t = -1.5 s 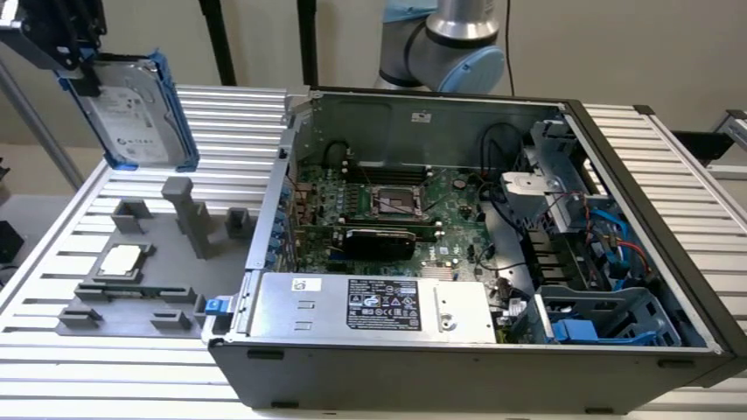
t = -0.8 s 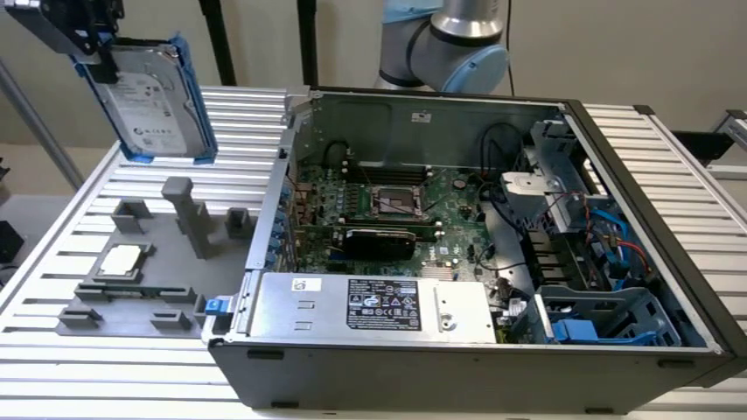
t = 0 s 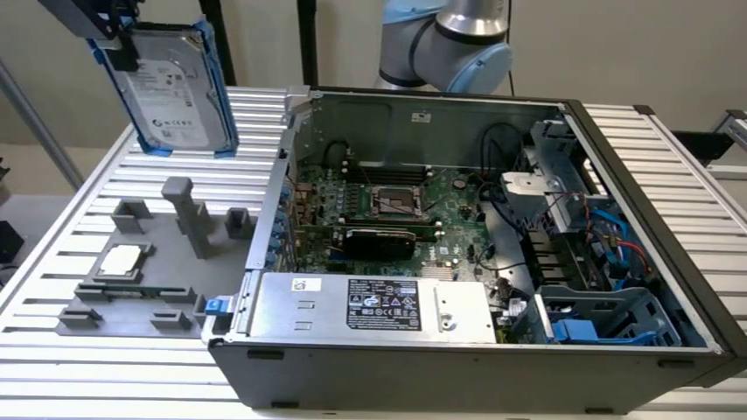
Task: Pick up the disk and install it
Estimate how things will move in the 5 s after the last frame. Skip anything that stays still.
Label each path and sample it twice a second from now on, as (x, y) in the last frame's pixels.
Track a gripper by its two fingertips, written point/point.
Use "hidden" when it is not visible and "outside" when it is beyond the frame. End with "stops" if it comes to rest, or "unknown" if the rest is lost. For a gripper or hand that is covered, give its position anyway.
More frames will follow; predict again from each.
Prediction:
hard disk in blue caddy: (167, 89) (179, 86) (191, 84) (207, 87) (225, 91) (246, 97) (269, 102) (294, 107) (319, 112) (346, 118) (375, 124)
black two-finger gripper: (125, 69)/(132, 61) (137, 65)/(144, 57) (149, 62)/(155, 54) (166, 65)/(172, 56) (184, 69)/(189, 60) (208, 75)/(212, 65) (233, 81)/(236, 71) (259, 87)/(261, 76) (284, 93)/(286, 82) (311, 99)/(312, 87) (339, 105)/(340, 93)

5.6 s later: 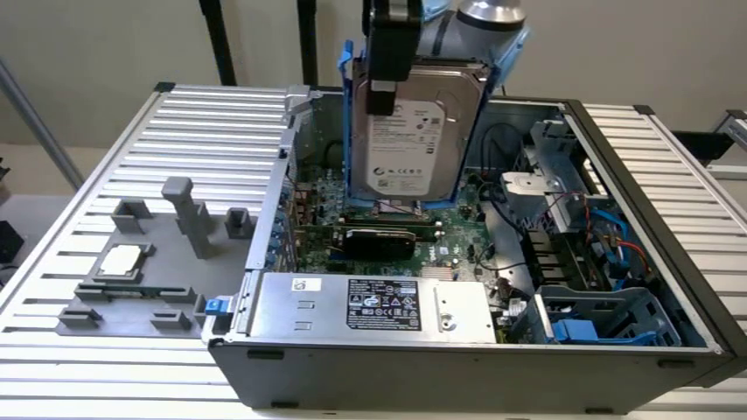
hard disk in blue caddy: (414, 133) (444, 139) (473, 145) (502, 151) (529, 159) (553, 170) (575, 182) (598, 195) (623, 206) (644, 215) (659, 220)
black two-finger gripper: (379, 114)/(379, 102) (409, 120)/(408, 107) (439, 126)/(437, 113) (469, 134)/(465, 121) (497, 143)/(493, 130) (521, 157)/(516, 143) (545, 172)/(539, 158) (571, 189)/(563, 174) (604, 201)/(596, 186) (637, 209)/(628, 194) (660, 214)/(651, 199)

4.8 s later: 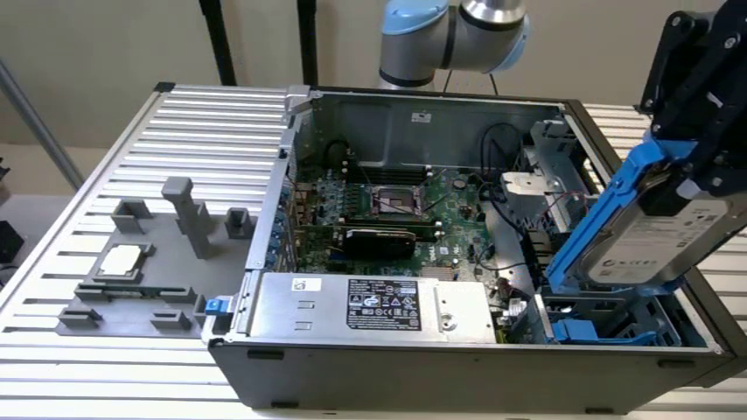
hard disk in blue caddy: (656, 219) (663, 221) (666, 222) (666, 222) (666, 222) (665, 223) (664, 225) (655, 235) (651, 241) (647, 246) (644, 249)
black two-finger gripper: (657, 213)/(648, 198) (665, 216)/(656, 201) (670, 217)/(661, 202) (670, 217)/(660, 202) (669, 218)/(660, 203) (669, 218)/(660, 203) (667, 220)/(658, 205) (658, 229)/(648, 214) (655, 236)/(645, 220) (653, 241)/(644, 226) (651, 244)/(642, 229)

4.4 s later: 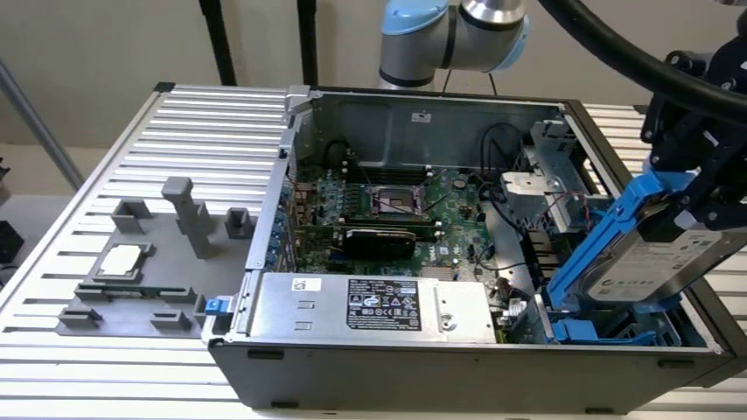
hard disk in blue caddy: (648, 245) (645, 248) (642, 252) (639, 255) (637, 257) (634, 260) (630, 264) (626, 268) (622, 271) (618, 275) (614, 280)
black two-finger gripper: (654, 240)/(644, 225) (652, 244)/(642, 228) (650, 247)/(641, 232) (648, 250)/(639, 235) (647, 253)/(638, 238) (644, 256)/(635, 241) (638, 259)/(630, 244) (633, 262)/(624, 247) (627, 264)/(619, 248) (621, 266)/(613, 250) (615, 270)/(607, 255)

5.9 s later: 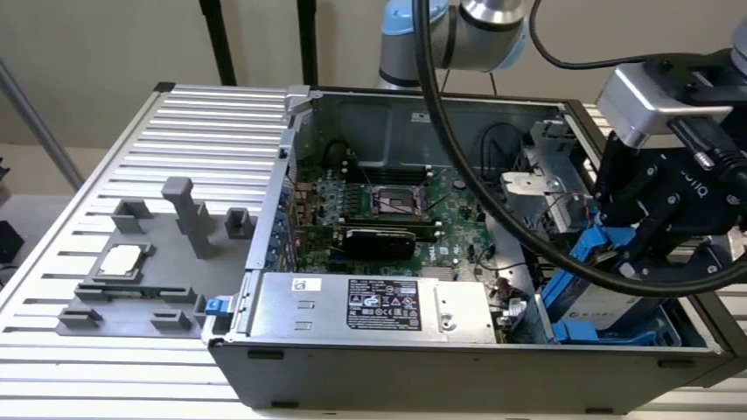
hard disk in blue caddy: (605, 291) (599, 296) (594, 301) (589, 306) (586, 310) (585, 312) (577, 326) (573, 335) stops
black two-finger gripper: (605, 280)/(598, 265) (599, 285)/(592, 270) (594, 290)/(587, 275) (591, 294)/(584, 279) (589, 298)/(582, 283) (588, 300)/(581, 285) (590, 303)/(578, 275) (592, 305)/(577, 269) stops

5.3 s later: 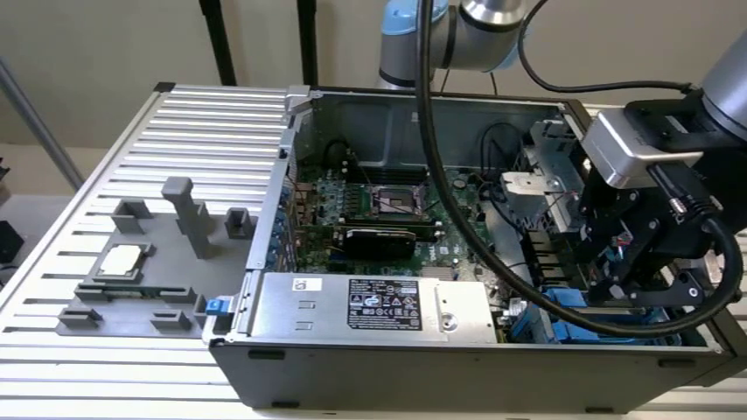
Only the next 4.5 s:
black two-finger gripper: (595, 301)/(581, 267) (609, 280)/(599, 260) (633, 267)/(624, 253) (662, 258)/(655, 247) (652, 264)/(645, 253) (642, 269)/(635, 259) (633, 273)/(626, 263) (626, 274)/(619, 263) (621, 272)/(614, 262) (616, 270)/(609, 259)

